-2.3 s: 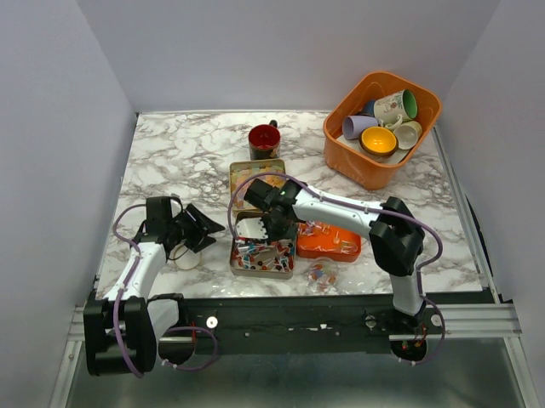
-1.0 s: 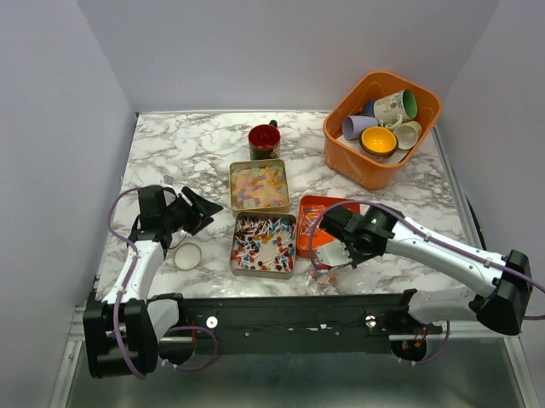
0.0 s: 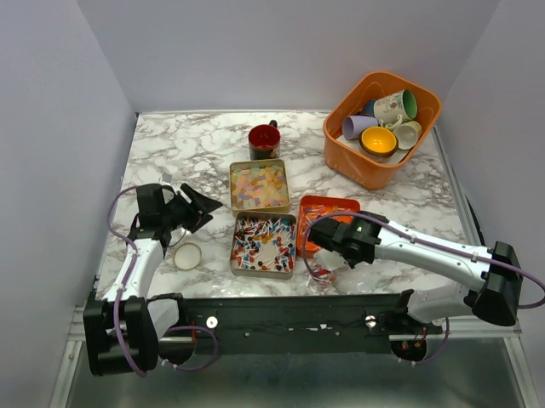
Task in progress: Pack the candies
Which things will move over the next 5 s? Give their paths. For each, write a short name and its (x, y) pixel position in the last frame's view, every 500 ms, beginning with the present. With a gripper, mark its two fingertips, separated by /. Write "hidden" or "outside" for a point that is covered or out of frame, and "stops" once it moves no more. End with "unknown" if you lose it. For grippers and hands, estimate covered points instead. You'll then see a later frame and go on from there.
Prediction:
metal scoop: (329, 267) (310, 244) (277, 206) (273, 199) (276, 202) (276, 204) (276, 204) (279, 206) (286, 216) hidden hidden
robot's left gripper: (212, 215)/(220, 203) (235, 201)/(242, 196) (246, 196)/(251, 196) (253, 194)/(253, 194) (255, 202)/(255, 202) (255, 204)/(255, 204) (255, 204)/(255, 204) (243, 206)/(250, 203) (214, 247)/(226, 229) (215, 262)/(224, 243) (214, 259)/(223, 241)
robot's right gripper: (374, 233)/(373, 231) (345, 220)/(345, 217) (298, 196)/(298, 194) (294, 198)/(294, 195) (319, 216)/(319, 193) (300, 218)/(300, 197) (295, 213)/(295, 204) (297, 200)/(297, 197) (312, 202)/(311, 200) (309, 206)/(307, 204) (295, 212)/(294, 210)

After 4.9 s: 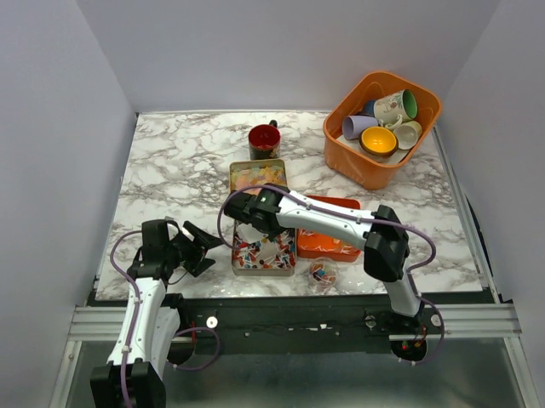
robot's left gripper: (214, 259)/(223, 241) (214, 261)/(223, 242) (222, 266)/(228, 252) (225, 265)/(231, 254) (227, 263)/(232, 253) stops
robot's right gripper: (297, 211)/(296, 209) (285, 225)/(284, 223) (286, 230)/(284, 228) (280, 231)/(279, 229) (285, 224)/(284, 222) (297, 205)/(296, 204) (289, 215)/(287, 213) (287, 218)/(285, 216) (297, 221)/(295, 220) (292, 231)/(290, 230) (286, 239)/(285, 238)

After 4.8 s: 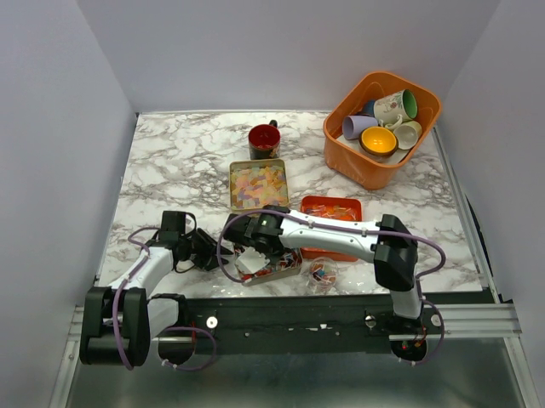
metal scoop: hidden hidden (241, 270) (241, 257) (263, 258) (295, 263) (328, 269) (320, 253) (305, 233) (292, 214) (286, 202)
metal tin of lollipops: (266, 251) (265, 253) (260, 266) (255, 260) stops
robot's left gripper: (228, 260)/(232, 252) (229, 261)/(233, 253) (228, 245)/(231, 239) (215, 211)/(217, 205) (212, 203)/(214, 196) (208, 202)/(213, 195) (207, 198)/(212, 192) (207, 200)/(213, 192) (211, 193)/(219, 186) (248, 181)/(256, 178) (254, 184)/(262, 184)
robot's right gripper: (289, 235)/(288, 233) (279, 246)/(278, 245) (266, 257)/(265, 256) (267, 244)/(266, 242) (269, 242)/(268, 240) (317, 233)/(316, 231) (367, 247)/(366, 245) (376, 231)/(375, 229) (371, 218)/(370, 216) (321, 206)/(320, 204) (302, 189)/(301, 187)

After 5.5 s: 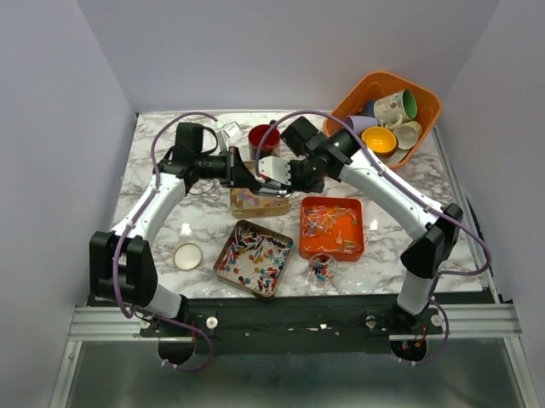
metal scoop: (280, 190) (286, 192) (286, 192) (286, 190) (286, 190) (285, 186) (279, 171) (269, 176) hidden hidden hidden
robot's left gripper: (262, 185)/(262, 185) (266, 190)/(266, 190) (267, 190)/(267, 190) (267, 189)/(267, 189) (267, 189)/(267, 189) (268, 188)/(268, 188) (224, 183)/(234, 176) (220, 208)/(231, 194) stops
robot's right gripper: (304, 191)/(304, 189) (315, 200)/(316, 186) (303, 198)/(304, 190) (302, 194)/(303, 191) (302, 193)/(302, 188) (304, 191)/(304, 190) (299, 151)/(299, 151) (293, 148)/(293, 148) (291, 156)/(291, 156) (285, 164)/(285, 164) (279, 173)/(279, 173)

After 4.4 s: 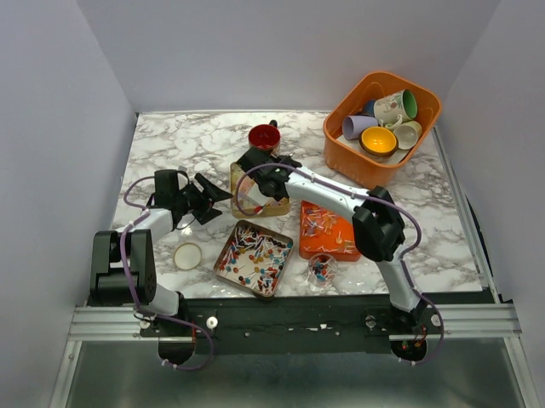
gold tin of pastel candies: (260, 188) (260, 188) (260, 188) (261, 189) (261, 189) (262, 189) (264, 191) (265, 192) (265, 194) (263, 198) (262, 199)
robot's left gripper: (221, 210)/(231, 195) (222, 212)/(231, 196) (223, 215)/(233, 201) (225, 215)/(236, 201) (228, 214)/(239, 200) (235, 212)/(245, 199) (236, 210)/(246, 197) (238, 208)/(246, 195) (238, 205)/(245, 192) (233, 198)/(240, 184) (225, 189)/(233, 176)
robot's right gripper: (287, 159)/(287, 159) (278, 171)/(278, 171) (286, 174)/(286, 174) (289, 170)/(289, 170) (289, 170)/(289, 170) (287, 171)/(287, 171) (279, 173)/(279, 173) (277, 182)/(277, 182) (271, 192)/(271, 192) (269, 204)/(269, 204) (273, 197)/(273, 197)

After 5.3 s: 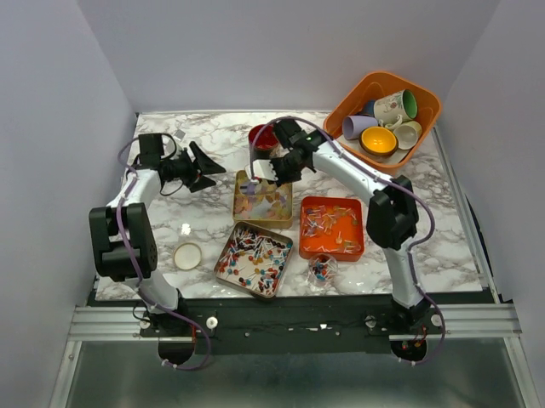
metal scoop: (259, 184) (290, 197) (320, 234) (331, 265) (329, 265) (327, 265) (335, 256) (371, 231) (404, 208) (410, 199) (410, 198)
robot's left gripper: (215, 181)/(224, 170) (210, 179)/(221, 170) (205, 187)/(218, 179) (198, 188)/(212, 180) (196, 189)/(211, 181) (196, 187)/(210, 179) (197, 187)/(210, 178) (202, 183)/(217, 176) (197, 192)/(215, 188) (189, 187)/(209, 190) (184, 201)/(201, 213)
robot's right gripper: (280, 182)/(280, 182) (312, 186)/(312, 186) (362, 225)/(362, 225) (377, 240)/(377, 240) (368, 237)/(368, 237) (364, 234)/(364, 234) (366, 231)/(366, 231) (411, 235)/(411, 235) (422, 223)/(422, 223) (416, 216)/(416, 216) (409, 215)/(423, 214)

